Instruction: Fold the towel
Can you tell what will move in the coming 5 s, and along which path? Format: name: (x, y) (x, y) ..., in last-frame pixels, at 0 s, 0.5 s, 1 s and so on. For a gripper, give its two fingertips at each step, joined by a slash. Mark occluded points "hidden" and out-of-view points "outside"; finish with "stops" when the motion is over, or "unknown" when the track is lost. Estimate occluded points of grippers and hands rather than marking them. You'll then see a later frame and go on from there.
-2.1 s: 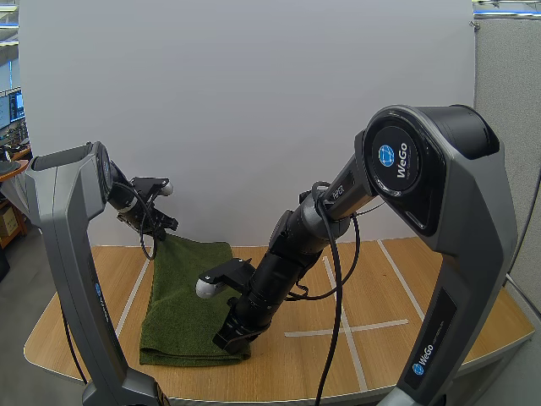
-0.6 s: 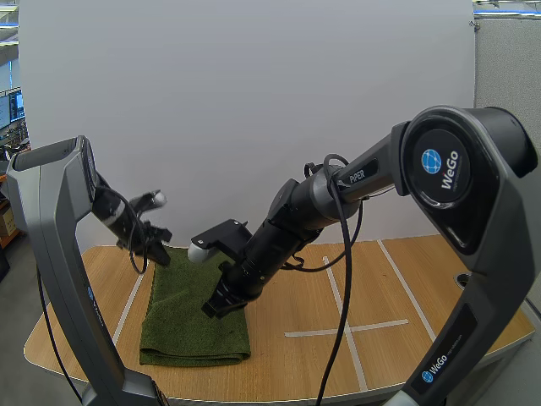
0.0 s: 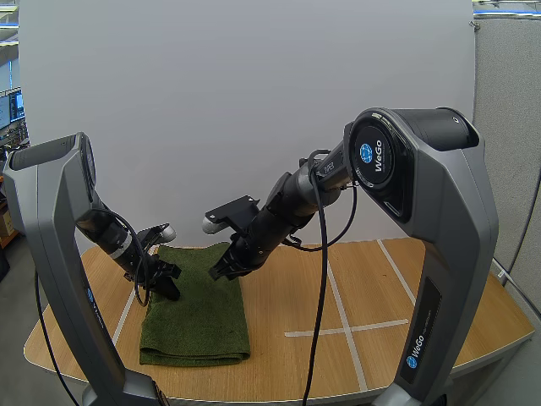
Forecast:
robot's left gripper: (179, 294)/(180, 294) (173, 289)/(173, 289) (177, 294)/(177, 294) (174, 307)/(174, 307) (175, 318)/(175, 318) (175, 291)/(177, 291) (175, 253)/(180, 255) (168, 229)/(168, 229) (160, 216)/(160, 216) (170, 209)/(170, 209) (176, 206)/(176, 206)
robot's right gripper: (221, 278)/(221, 278) (224, 281)/(224, 281) (218, 276)/(218, 276) (225, 285)/(225, 285) (244, 290)/(244, 290) (239, 276)/(246, 273) (225, 253)/(244, 247) (220, 251)/(238, 247) (220, 260)/(239, 257) (212, 265)/(229, 262) (224, 269)/(226, 269)

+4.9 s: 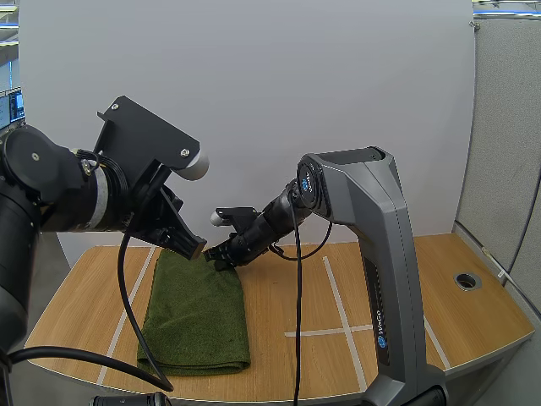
green towel: (195, 314) (222, 316) (249, 327) (269, 332) (286, 337) (287, 337) (290, 336) (292, 336) (292, 336) (293, 336) (290, 332)
robot's left gripper: (176, 206)/(176, 206) (183, 206)/(184, 206) (183, 206)/(184, 206) (184, 206)/(184, 206) (188, 215)/(188, 215) (192, 229)/(192, 229) (193, 268)/(193, 268) (195, 321)/(195, 321) (208, 341)/(208, 341) (209, 352)/(209, 352) (216, 345)/(216, 345)
robot's right gripper: (221, 268)/(223, 268) (264, 272)/(266, 272) (297, 269)/(299, 268) (329, 286)/(332, 285) (356, 304)/(359, 303) (344, 308)/(371, 300) (348, 273)/(379, 260) (330, 272)/(361, 257) (340, 265)/(341, 265) stops

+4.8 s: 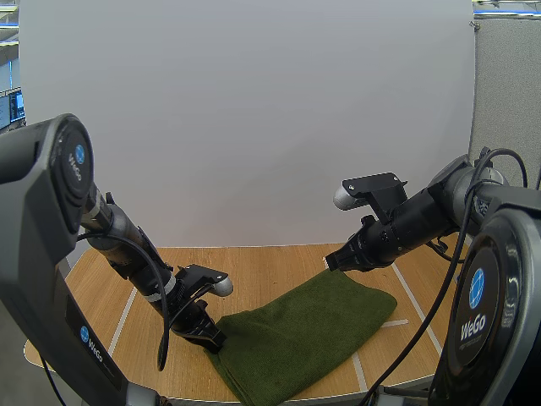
green towel: (293, 336) (284, 327) (274, 317) (270, 314) stops
robot's left gripper: (212, 354)/(212, 354) (209, 324)/(209, 324) (182, 289)/(182, 289) (186, 288)/(186, 288) (168, 253)/(168, 253) (171, 270)/(171, 270) (173, 279)/(173, 279) (173, 281)/(173, 281) (174, 304)/(174, 304) (178, 311)/(178, 311) (184, 306)/(184, 306)
robot's right gripper: (340, 264)/(340, 264) (344, 270)/(344, 270) (344, 270)/(344, 270) (344, 265)/(344, 265) (343, 286)/(343, 286) (354, 281)/(354, 281) (359, 281)/(367, 282) (347, 287)/(369, 291) (340, 291)/(362, 295) (340, 291)/(362, 295) (328, 294)/(349, 299)

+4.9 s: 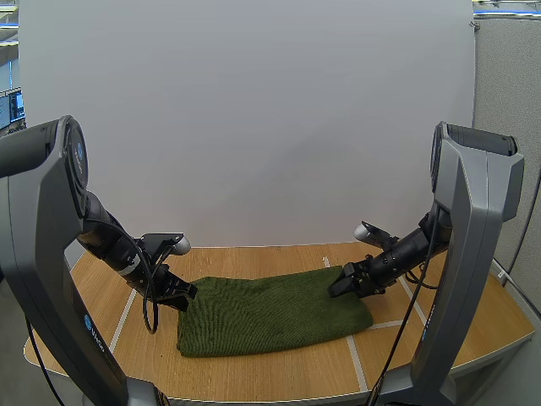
green towel: (270, 314) (271, 312) (271, 309) (271, 307) (267, 307) (263, 306) (256, 306) (244, 306) (229, 307) (214, 308) (205, 308)
robot's left gripper: (184, 306)/(184, 306) (184, 306)/(184, 306) (184, 307)/(184, 307) (182, 286)/(182, 286) (176, 245)/(176, 245) (151, 215)/(151, 215) (148, 219)/(148, 219) (141, 195)/(141, 195) (134, 172)/(134, 172) (144, 168)/(144, 168) (144, 169)/(144, 169)
robot's right gripper: (332, 294)/(354, 298) (321, 296)/(339, 299) (329, 297)/(330, 297) (326, 274)/(327, 274) (309, 274)/(310, 275) (299, 266)/(300, 266) (295, 267)/(297, 267) (265, 274)/(266, 274) (231, 281)/(233, 281) (211, 286)/(213, 286) (212, 285)/(214, 285)

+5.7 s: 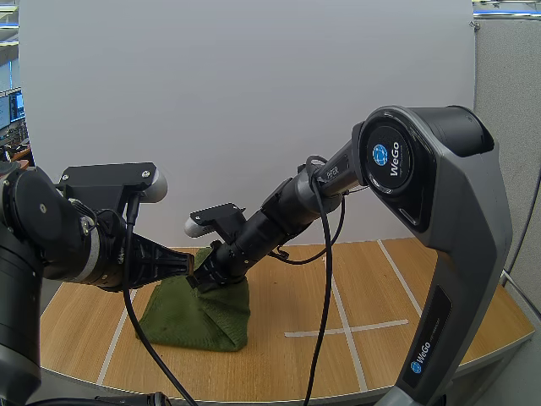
robot's left gripper: (147, 264)/(147, 264) (147, 265)/(147, 265) (144, 266)/(144, 266) (143, 267)/(143, 267) (135, 269)/(135, 269) (133, 270)/(133, 270) (133, 270)/(133, 270) (130, 271)/(130, 271) (128, 271)/(128, 271) (126, 271)/(126, 271) (119, 273)/(119, 273)
robot's right gripper: (201, 287)/(203, 286) (179, 292)/(201, 281) (175, 269)/(203, 254) (207, 243)/(236, 229) (258, 272)/(258, 272) (249, 293)/(249, 293) (218, 285)/(218, 285) (187, 295)/(187, 295) (241, 270)/(241, 270) (228, 290)/(228, 290) (179, 321)/(179, 321)

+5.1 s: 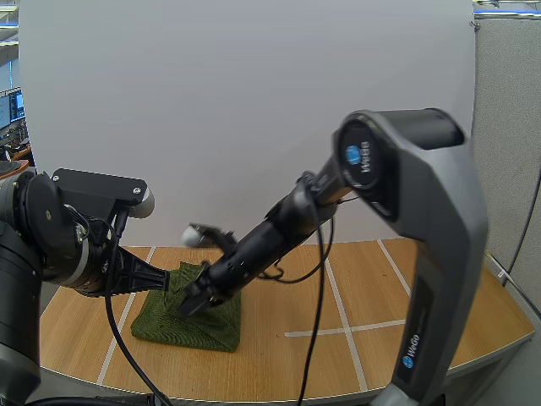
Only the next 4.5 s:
robot's left gripper: (119, 273)/(119, 273) (117, 274)/(117, 274) (114, 274)/(114, 274) (112, 272)/(112, 272) (115, 265)/(115, 265) (142, 274)/(142, 274) (153, 291)/(175, 307) (157, 282)/(172, 310) (178, 270)/(177, 304) (185, 286)/(182, 317)
robot's right gripper: (180, 317)/(180, 317) (238, 261)/(238, 261) (286, 263)/(286, 263) (318, 282)/(318, 282) (316, 299)/(316, 299) (314, 284)/(314, 284) (317, 280)/(317, 280) stops

